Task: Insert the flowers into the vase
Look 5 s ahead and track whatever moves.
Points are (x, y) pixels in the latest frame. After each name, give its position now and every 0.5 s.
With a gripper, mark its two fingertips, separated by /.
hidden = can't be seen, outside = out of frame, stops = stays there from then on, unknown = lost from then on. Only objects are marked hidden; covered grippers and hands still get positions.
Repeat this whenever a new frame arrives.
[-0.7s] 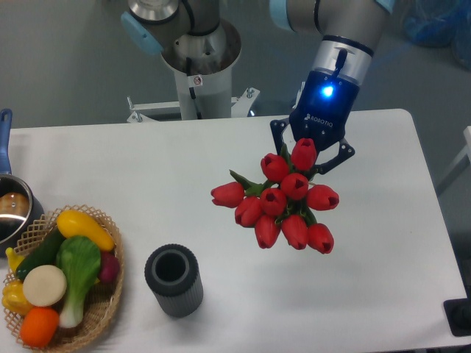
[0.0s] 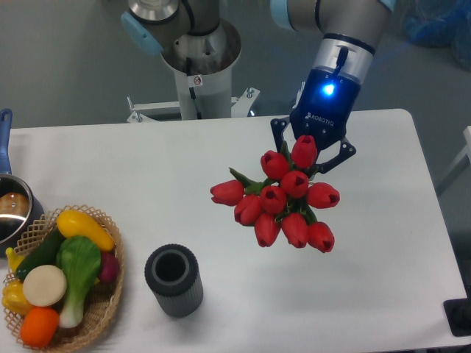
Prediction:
red tulip bouquet: (281, 198) (261, 191) (240, 184) (205, 163) (187, 168) (175, 183) (169, 201) (163, 212) (161, 223) (162, 238) (167, 251)
gripper: (297, 194)/(288, 191) (285, 195)/(276, 190) (260, 196)/(251, 190) (214, 197)/(206, 190) (199, 194)/(192, 187) (181, 222)/(176, 214) (171, 233)/(166, 225) (170, 236)/(165, 229) (166, 243)/(162, 235) (166, 255)/(162, 247) (170, 265)/(165, 257)

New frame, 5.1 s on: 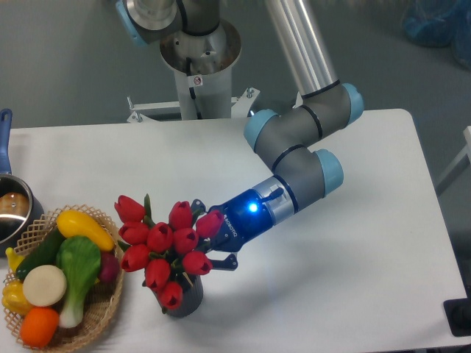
red tulip bouquet: (167, 252) (166, 252) (165, 253) (164, 253) (163, 253) (163, 255) (153, 256) (147, 259) stops
gripper: (171, 267)/(166, 260) (170, 267)/(166, 259) (171, 268)/(167, 261) (170, 268)/(166, 261) (170, 268)/(166, 261) (171, 271)/(165, 260) (173, 273)/(164, 258) (175, 275)/(164, 255) (178, 276)/(164, 253) (212, 269)/(184, 229) (246, 246)/(213, 213)

